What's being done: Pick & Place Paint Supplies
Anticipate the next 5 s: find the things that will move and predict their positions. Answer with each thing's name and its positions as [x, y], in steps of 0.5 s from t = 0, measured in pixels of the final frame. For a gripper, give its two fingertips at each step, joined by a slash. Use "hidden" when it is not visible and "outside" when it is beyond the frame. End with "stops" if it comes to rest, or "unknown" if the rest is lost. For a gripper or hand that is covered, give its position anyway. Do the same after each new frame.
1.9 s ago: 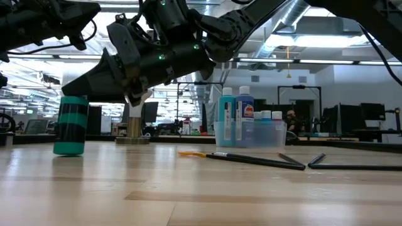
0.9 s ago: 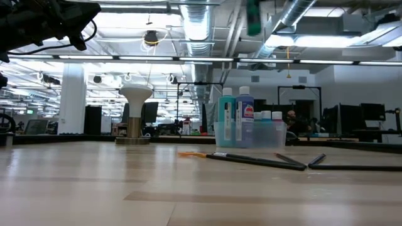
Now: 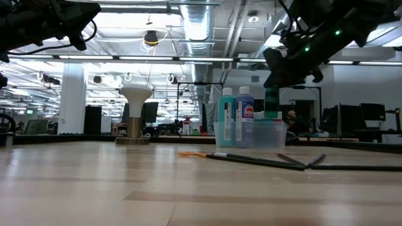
teal paint bottle with black bands: [272, 100] [262, 116] [260, 125] [259, 128] stops
right gripper: [264, 85]/[271, 86] [254, 100]/[260, 100] [253, 109]/[258, 109] [232, 85]/[238, 89] [198, 42]/[205, 53] [129, 17]/[139, 31] [8, 19]/[22, 33] outside outside outside outside

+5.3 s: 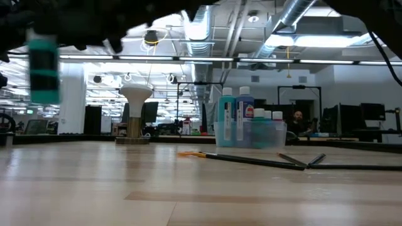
teal paint bottle with black bands: [44, 64] [169, 24] [234, 35] [266, 67] [284, 91] [280, 104] [278, 115] [275, 125] [273, 129] stops
black paintbrush with orange bristles: [291, 160] [291, 160] [291, 160] [291, 160] [291, 160] [290, 160] [289, 160] [279, 160] [264, 160] [257, 160] [256, 160]
right gripper: [33, 26]/[41, 31] [155, 1]/[162, 2] outside outside [281, 71]/[286, 73] [277, 84]/[283, 86] [274, 96]/[280, 97] [272, 100]/[279, 101] [277, 87]/[277, 85] [338, 103]/[331, 100] outside

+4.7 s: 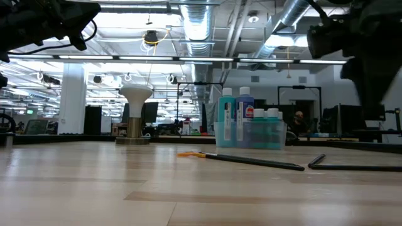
black paintbrush with silver ferrule: [317, 159] [317, 159] [317, 159] [308, 158] [300, 157] stops
left gripper: [100, 9]/[98, 5] [100, 9]/[98, 5] [103, 12]/[100, 8] [105, 15]/[103, 11] stops

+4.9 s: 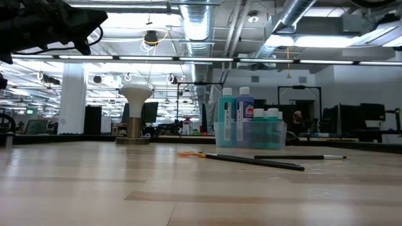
right gripper: outside outside outside outside outside outside outside [339, 73]/[341, 72] [336, 124]/[336, 123] [347, 143]/[343, 141] [348, 149]/[344, 148]

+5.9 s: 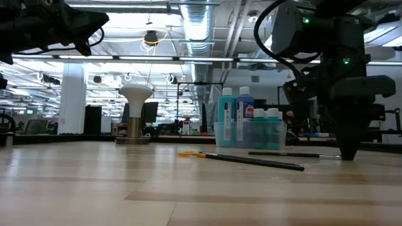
black paintbrush with silver ferrule: [300, 155] [316, 96] [345, 35] [388, 9] hidden hidden hidden hidden hidden hidden hidden
right gripper: [349, 160]/[346, 159] [363, 89]/[361, 88] [374, 28]/[372, 28] outside outside outside outside outside outside outside [381, 25]/[374, 28]

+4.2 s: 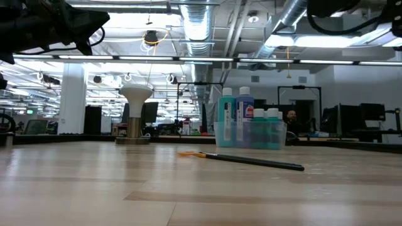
black paintbrush with orange bristles: [256, 160] [256, 160] [256, 160] [256, 160] [256, 160] [256, 160] [257, 158] [263, 156] stops
left gripper: [109, 19]/[107, 14] [109, 19]/[107, 14] [109, 19]/[107, 14] [110, 20]/[108, 16] [113, 24]/[110, 19] [114, 27]/[112, 23] stops
right gripper: outside outside [360, 29]/[352, 29] [269, 73]/[257, 69] [220, 130]/[210, 126] [208, 142]/[196, 140] [211, 154]/[203, 152] [215, 150]/[212, 150] [209, 140]/[205, 140] [213, 149]/[210, 149] [214, 152]/[211, 151]

